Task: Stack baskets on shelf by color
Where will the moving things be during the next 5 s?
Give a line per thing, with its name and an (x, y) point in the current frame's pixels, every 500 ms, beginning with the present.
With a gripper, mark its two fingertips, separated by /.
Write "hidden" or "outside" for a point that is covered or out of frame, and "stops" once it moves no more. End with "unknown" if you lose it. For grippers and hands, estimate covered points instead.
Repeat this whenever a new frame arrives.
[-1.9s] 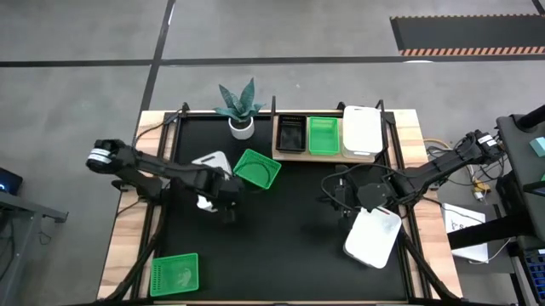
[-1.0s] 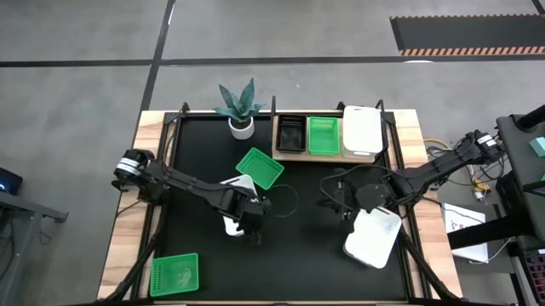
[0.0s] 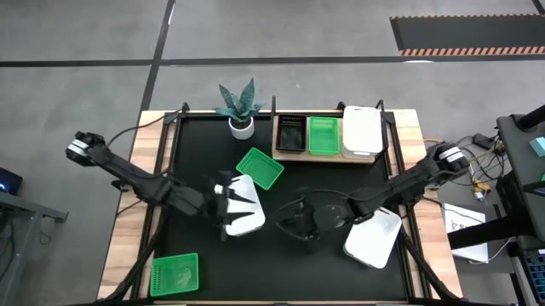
white plastic basket: (240, 205) (240, 205) (240, 205) (239, 204) (242, 213) (269, 223) (298, 190) (321, 153) (348, 136) (362, 130) (366, 126)
left gripper: (256, 202)/(255, 213) (244, 196)/(243, 207) (239, 193)/(238, 204) stops
right gripper: (279, 212)/(281, 224) (259, 214)/(260, 225) (249, 206)/(258, 213) (254, 204)/(258, 207) (259, 208)/(261, 211) (287, 215)/(290, 218) (317, 190)/(319, 192) (338, 160)/(339, 163) (362, 146)/(364, 148) (375, 140)/(377, 142) (378, 136)/(380, 139)

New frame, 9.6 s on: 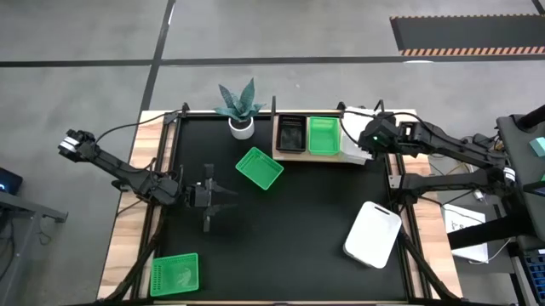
right gripper: (371, 133)/(382, 138) (365, 140)/(374, 146) (358, 146)/(366, 154) (352, 153)/(359, 162) (350, 155)/(357, 163) (343, 163)/(347, 173) (336, 171)/(337, 182) (320, 179)/(320, 191) (294, 184)/(297, 196) (282, 181)/(286, 192) (273, 173)/(281, 181)

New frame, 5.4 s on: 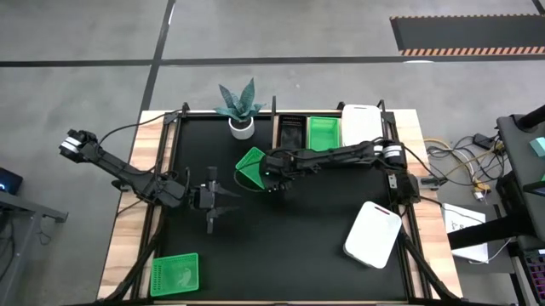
green plastic basket: (260, 168) (271, 173) (283, 178) (300, 165) (317, 141) (324, 131) stops
right gripper: (269, 169)/(277, 176) (282, 174)/(287, 179) (294, 178)/(297, 182) (312, 166)/(314, 168) (327, 144)/(329, 147) (333, 136)/(336, 139) (334, 137)/(336, 139) stops

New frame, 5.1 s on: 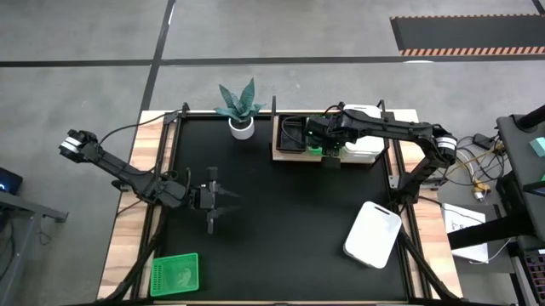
green plastic basket: (175, 275) (175, 275) (175, 275) (175, 275) (175, 275) (175, 275) (175, 272) (183, 255) (219, 221) (249, 201) (250, 197)
left gripper: (242, 196)/(241, 207) (242, 196)/(241, 207) (243, 196)/(242, 207) (260, 212)/(258, 222) (235, 248)/(228, 259) (193, 274)/(181, 281) (190, 272)/(188, 274) (199, 258)/(197, 260) (234, 226)/(233, 229) (261, 206)/(261, 209) (261, 202)/(262, 208)
right gripper: (330, 137)/(341, 139) (324, 142)/(336, 147) (312, 186)/(315, 197) (299, 198)/(301, 208) (302, 196)/(304, 201) (301, 196)/(303, 200) (301, 196)/(303, 200) (301, 196)/(303, 200) (301, 196)/(303, 200) (301, 197)/(303, 200) (298, 198)/(299, 205)

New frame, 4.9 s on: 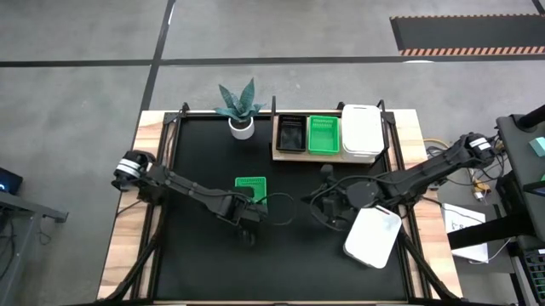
green plastic basket: (250, 197) (250, 197) (250, 197) (250, 197) (250, 197) (250, 198) (265, 185) (280, 171) (294, 159) (306, 149) (318, 139)
left gripper: (263, 201)/(263, 207) (253, 203)/(259, 213) (243, 197)/(246, 208) (236, 193)/(235, 203) stops
right gripper: (299, 197)/(301, 202) (293, 203)/(295, 213) (273, 200)/(279, 209) (256, 198)/(267, 205) (261, 199)/(265, 202) (261, 199)/(264, 201) (277, 186)/(279, 188) (292, 173)/(294, 175) (306, 160)/(309, 163) (318, 151)/(320, 154) (329, 142)/(331, 144)

